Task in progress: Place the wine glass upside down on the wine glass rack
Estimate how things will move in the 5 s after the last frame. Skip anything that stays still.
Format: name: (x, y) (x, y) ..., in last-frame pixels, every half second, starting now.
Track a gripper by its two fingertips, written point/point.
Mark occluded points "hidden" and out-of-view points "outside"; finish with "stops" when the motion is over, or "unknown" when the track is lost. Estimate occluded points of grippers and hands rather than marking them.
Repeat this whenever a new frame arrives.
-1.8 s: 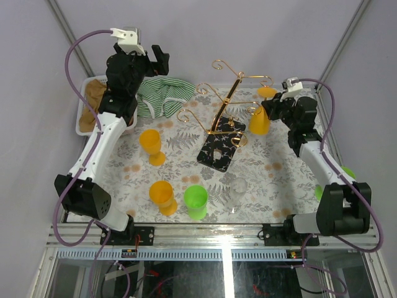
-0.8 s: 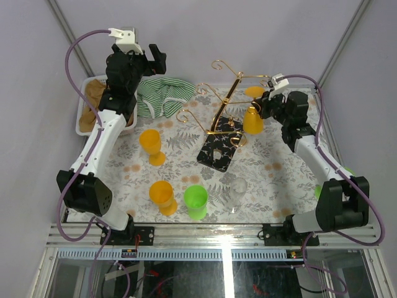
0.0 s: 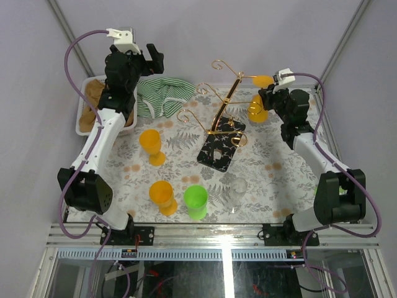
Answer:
orange wine glass: (259, 102) (256, 101) (253, 98) (255, 96) (259, 94) (262, 94) (266, 95) (271, 96) (279, 96) stops
gold rack with black base: (223, 121) (224, 121) (225, 121) (228, 121) (231, 119) (233, 116) (233, 114) stops
robot's left gripper: (139, 54)/(162, 54) (139, 55)/(162, 54) (141, 56)/(163, 55) (142, 56)/(164, 55) (143, 56)/(165, 54) (142, 56)/(164, 54) (143, 56)/(165, 55) (144, 60)/(165, 58) (144, 58)/(165, 56) (144, 62)/(165, 59) (142, 62)/(164, 60)
robot's right gripper: (261, 90)/(261, 90) (260, 90)/(260, 90) (257, 87)/(257, 87) (260, 85)/(260, 85) (263, 83)/(263, 83) (268, 82)/(268, 82) (271, 84)/(272, 84) (275, 84)/(279, 85) (283, 87)/(288, 88) (282, 92)/(287, 92) (276, 104)/(283, 104)

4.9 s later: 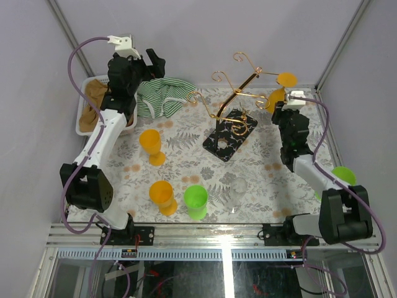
orange wine glass: (152, 147) (152, 147) (152, 147) (152, 147) (152, 147) (155, 145) (146, 126) (148, 88) (155, 44) (172, 45) (188, 49)
robot's left gripper: (142, 62)/(164, 60) (140, 55)/(162, 51) (142, 111)/(164, 108) (130, 122)/(153, 119) (135, 137)/(156, 134) (145, 141)/(148, 141) (142, 132)/(142, 132) (121, 75)/(122, 75) (136, 48)/(136, 48) (155, 46)/(155, 46) (171, 51)/(171, 51)
robot's right gripper: (276, 103)/(282, 103) (297, 93)/(312, 95) (292, 77)/(317, 79) (280, 82)/(303, 83) (282, 84)/(306, 85) (283, 86)/(307, 86) (280, 87)/(307, 87) (254, 83)/(275, 83) (225, 66)/(233, 66) (209, 51)/(212, 48) (207, 43)/(208, 38)

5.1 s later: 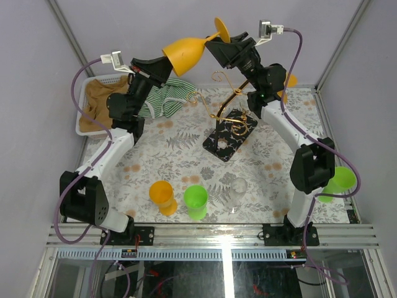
orange wine glass: (193, 50) (198, 50) (202, 47) (206, 44) (245, 70) (263, 119) (258, 140) (253, 137) (251, 131) (251, 126) (250, 121)
robot's left gripper: (176, 53)/(176, 53) (185, 57)/(185, 57) (190, 58)/(194, 60) (179, 60)/(193, 63) (154, 60)/(177, 62) (156, 57)/(179, 58) (156, 57)/(178, 58) (155, 56)/(176, 56) (153, 57)/(174, 56) (150, 55)/(170, 54) (148, 55)/(167, 53)
robot's right gripper: (206, 42)/(207, 37) (208, 36)/(209, 32) (208, 34)/(208, 34) (216, 25)/(216, 25) (249, 52)/(249, 52) (267, 98)/(267, 98) (259, 128)/(259, 128) (255, 123)/(255, 123) (252, 117)/(252, 117) (253, 113)/(253, 113) (252, 107)/(252, 107)

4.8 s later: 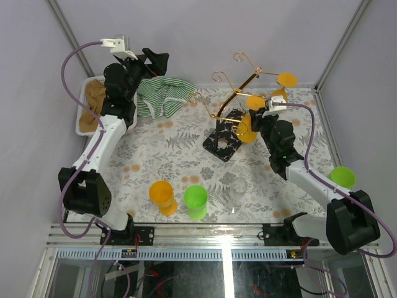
orange wine glass: (279, 96) (279, 93) (279, 90) (284, 90) (288, 89) stops
orange wine glass: (249, 122) (251, 119) (253, 116) (257, 115) (263, 114) (267, 118) (270, 126) (275, 131) (279, 138) (279, 144) (285, 131)
gold rack with black base: (234, 112) (235, 113) (235, 113) (239, 111) (243, 109) stops
robot's left gripper: (147, 55)/(167, 53) (148, 57)/(167, 54) (151, 58)/(169, 55) (152, 58)/(169, 55) (152, 58)/(169, 55) (152, 58)/(169, 55) (153, 57)/(171, 54) (181, 29)/(196, 33) (191, 50)/(204, 54) (210, 64)/(218, 69) (222, 83)/(229, 88)
robot's right gripper: (253, 109)/(253, 109) (255, 104)/(256, 104) (258, 103)/(258, 103) (259, 102)/(260, 102) (268, 101)/(270, 101) (267, 103)/(269, 103) (274, 112)/(276, 112) (276, 119)/(278, 119) (282, 122)/(284, 122) (277, 131)/(280, 130) (282, 116)/(285, 115)

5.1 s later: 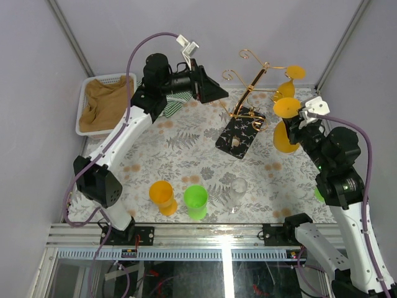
orange wine glass: (287, 128) (280, 122) (273, 113) (275, 109) (297, 104) (307, 104) (306, 105) (306, 105) (304, 108) (299, 104) (287, 75)
robot's left gripper: (221, 86)/(229, 93) (228, 72)/(236, 82) (238, 72)/(242, 76) (237, 73)/(242, 76) (197, 57)/(209, 59) (172, 90)/(188, 89) (180, 104)/(195, 103) (195, 109)/(207, 109) (193, 108)/(207, 109) (170, 97)/(185, 95) (167, 70)/(181, 71)
robot's right gripper: (283, 113)/(285, 112) (274, 106)/(277, 105) (267, 101)/(269, 99) (269, 96)/(272, 94) (296, 88)/(299, 87) (310, 86)/(313, 86) (308, 87)/(311, 86) (309, 87)/(312, 87) (305, 92)/(307, 92) (304, 90)/(307, 90) (284, 58)/(287, 57)

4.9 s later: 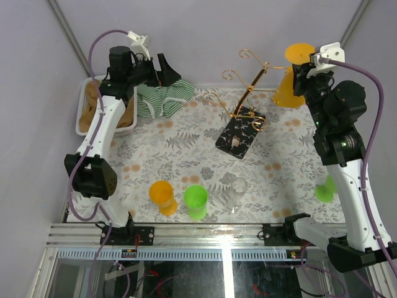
orange wine glass: (295, 78) (266, 64) (247, 59) (238, 65) (238, 59) (236, 58) (231, 59) (226, 59) (224, 56) (223, 54) (204, 46)
robot's left gripper: (165, 76)/(180, 76) (177, 66)/(185, 67) (184, 67)/(180, 69) (193, 72)/(197, 89) (199, 77)/(199, 85) (202, 72)/(190, 71) (210, 72)/(196, 72) (212, 71)/(197, 71) (207, 71)/(205, 71) (205, 67)/(205, 67) (195, 55)/(195, 55)
robot's right gripper: (295, 62)/(298, 61) (262, 48)/(265, 47) (253, 42)/(255, 41) (240, 51)/(242, 50) (248, 39)/(249, 37) (244, 41)/(245, 39) (238, 43)/(239, 41) (235, 43)/(235, 42) (234, 42)/(234, 41) (231, 46)/(236, 37) (227, 59)/(238, 47)

